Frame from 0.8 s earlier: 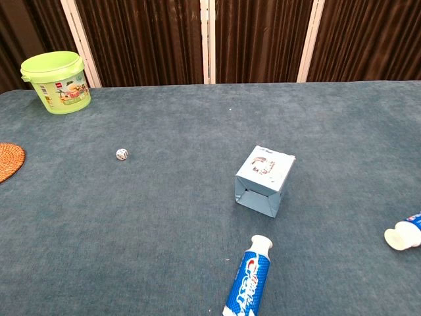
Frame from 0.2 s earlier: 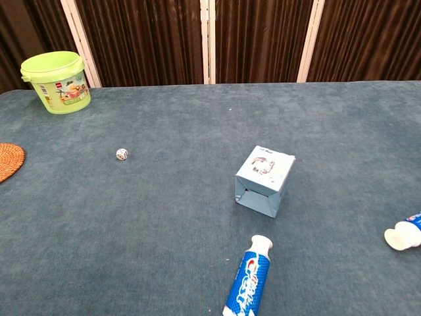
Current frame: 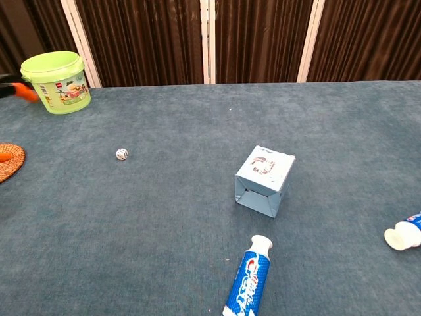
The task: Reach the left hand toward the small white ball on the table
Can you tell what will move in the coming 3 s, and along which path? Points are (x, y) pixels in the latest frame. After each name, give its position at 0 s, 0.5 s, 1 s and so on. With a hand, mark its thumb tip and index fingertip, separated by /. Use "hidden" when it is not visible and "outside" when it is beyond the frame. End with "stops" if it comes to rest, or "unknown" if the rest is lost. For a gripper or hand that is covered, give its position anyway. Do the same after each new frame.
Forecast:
small white dice-like ball: (122, 154) (122, 154) (122, 154) (122, 154) (128, 147) (161, 119) (172, 129)
left robot hand: (11, 156)/(36, 99) (98, 150)/(112, 124) (118, 158)/(128, 140) (120, 161)/(127, 149) (126, 152)/(132, 143) (156, 118)/(166, 103) (148, 103)/(167, 66)

